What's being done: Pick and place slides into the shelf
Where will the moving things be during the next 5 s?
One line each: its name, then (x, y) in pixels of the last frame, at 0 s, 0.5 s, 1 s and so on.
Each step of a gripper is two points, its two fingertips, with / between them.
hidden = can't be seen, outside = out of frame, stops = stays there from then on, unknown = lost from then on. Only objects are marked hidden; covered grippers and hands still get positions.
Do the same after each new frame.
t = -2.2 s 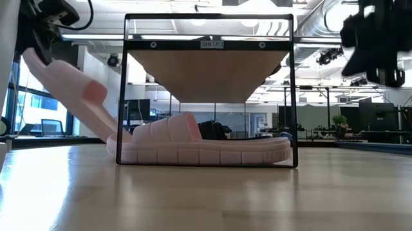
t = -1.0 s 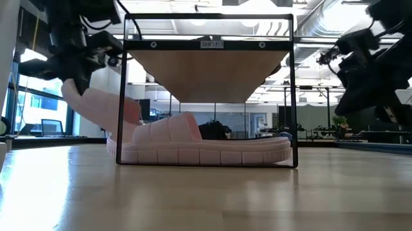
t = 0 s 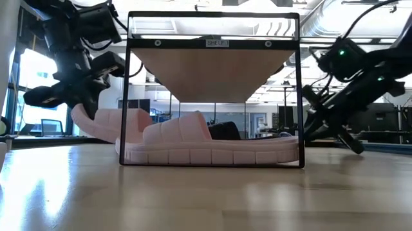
pink slide sandal: (140, 130) (144, 130) (151, 132) (155, 133) (155, 134) (155, 136) (155, 137) (161, 137) (169, 137) (177, 137) (179, 137)
pink slide sandal: (207, 142) (207, 142) (207, 142) (207, 142) (207, 142) (207, 142) (207, 142) (210, 142) (214, 142) (218, 142) (218, 142)
wooden shelf with black frame: (212, 88) (212, 88) (212, 88) (212, 88) (212, 88) (212, 88) (212, 88) (216, 88) (220, 88) (224, 87) (224, 87)
black slide sandal: (227, 135) (230, 135) (216, 135) stops
robot's left gripper: (92, 123)/(94, 122) (97, 122)/(99, 121) (96, 130)/(100, 128) (104, 131)/(109, 129) (100, 134)/(114, 127) (81, 137)/(100, 130) (54, 126)/(69, 122) (76, 134)/(78, 134) (96, 140)/(96, 140) (113, 138)/(113, 138) (120, 135)/(120, 135)
robot's right gripper: (296, 143)/(296, 143) (291, 144)/(291, 144) (269, 145)/(269, 145) stops

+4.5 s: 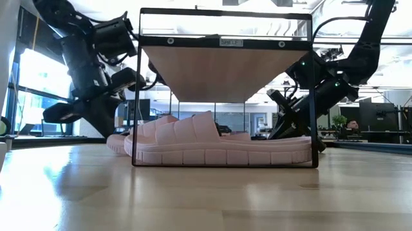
pink slide sandal: (177, 137) (179, 137) (181, 137) (182, 137) (182, 137) (183, 137) (191, 138) (194, 138) stops
black slide sandal: (212, 135) (213, 135) (214, 135) (214, 135) (214, 135) (216, 135) (219, 135) (222, 135) stops
robot's left gripper: (113, 138)/(113, 138) (120, 135)/(120, 135) (114, 138)/(114, 138) (101, 142)/(101, 142) (111, 142)/(111, 142) (117, 139)/(117, 139) (122, 140)/(122, 140) (131, 141)/(131, 141) (135, 138)/(135, 138) (123, 149)/(123, 149) (128, 139)/(128, 139)
robot's right gripper: (269, 146)/(269, 146) (269, 146)/(269, 146) (284, 148)/(284, 148) (318, 136)/(318, 136) (335, 110)/(335, 110) (339, 128)/(339, 128) (314, 146)/(314, 146) (308, 150)/(308, 150) (303, 147)/(303, 147) (308, 146)/(308, 146) (330, 124)/(330, 124)

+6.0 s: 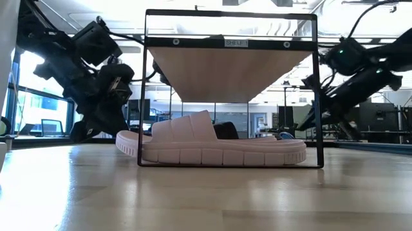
black slide sandal: (225, 135) (225, 135) (215, 135) (215, 135) (214, 135) stops
robot's left gripper: (129, 138)/(129, 138) (133, 135)/(133, 135) (129, 140)/(129, 140) (139, 126)/(139, 126) (143, 135)/(143, 135) (126, 145)/(126, 145) (102, 131)/(102, 131) (98, 132)/(98, 132) (107, 129)/(107, 129) (100, 131)/(100, 131) (102, 138)/(102, 138)
robot's right gripper: (301, 129)/(301, 129) (278, 140)/(278, 140) (272, 142)/(272, 142) (271, 142)/(271, 142) (268, 138)/(268, 138) (272, 137)/(272, 137) (281, 138)/(281, 138) (267, 139)/(267, 139) (264, 140)/(264, 140) (271, 139)/(271, 139) (294, 124)/(294, 124)

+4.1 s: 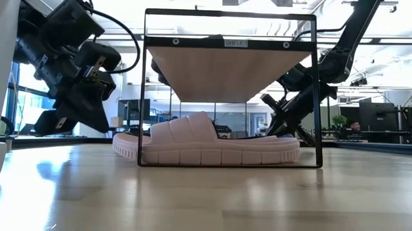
pink slide sandal: (191, 139) (191, 139) (191, 139) (194, 139) (195, 138) (200, 138) stops
pink slide sandal: (218, 142) (218, 142) (219, 142) (220, 142) (223, 142) (227, 142) stops
robot's left gripper: (107, 129)/(107, 129) (91, 132)/(91, 132) (103, 142)/(103, 142) (116, 140)/(116, 140) (118, 141)/(118, 141) (127, 133)/(127, 133) (125, 135)/(125, 135) (129, 137)/(129, 137) (132, 133)/(132, 133) stops
robot's right gripper: (264, 140)/(264, 140) (276, 136)/(276, 136) (297, 119)/(297, 119) (299, 110)/(299, 110) (296, 108)/(296, 108) (296, 107)/(296, 107) (296, 107)/(296, 107) (308, 129)/(308, 129) (293, 132)/(293, 132) (280, 141)/(280, 141) (276, 140)/(276, 140)

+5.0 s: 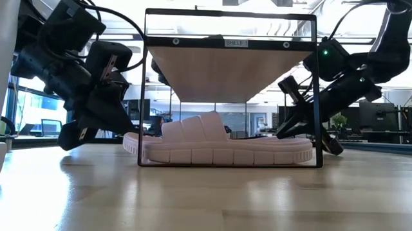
robot's left gripper: (134, 132)/(134, 132) (138, 129)/(138, 129) (139, 126)/(139, 126) (138, 127)/(138, 127) (130, 105)/(130, 105) (128, 13)/(128, 13) outside outside outside (99, 3)/(99, 3) (113, 53)/(113, 53)
robot's right gripper: (276, 140)/(276, 140) (278, 142)/(278, 142) (280, 143)/(280, 143) (292, 150)/(292, 150) (311, 139)/(311, 139) (306, 76)/(306, 76) outside outside outside outside (318, 51)/(318, 51)

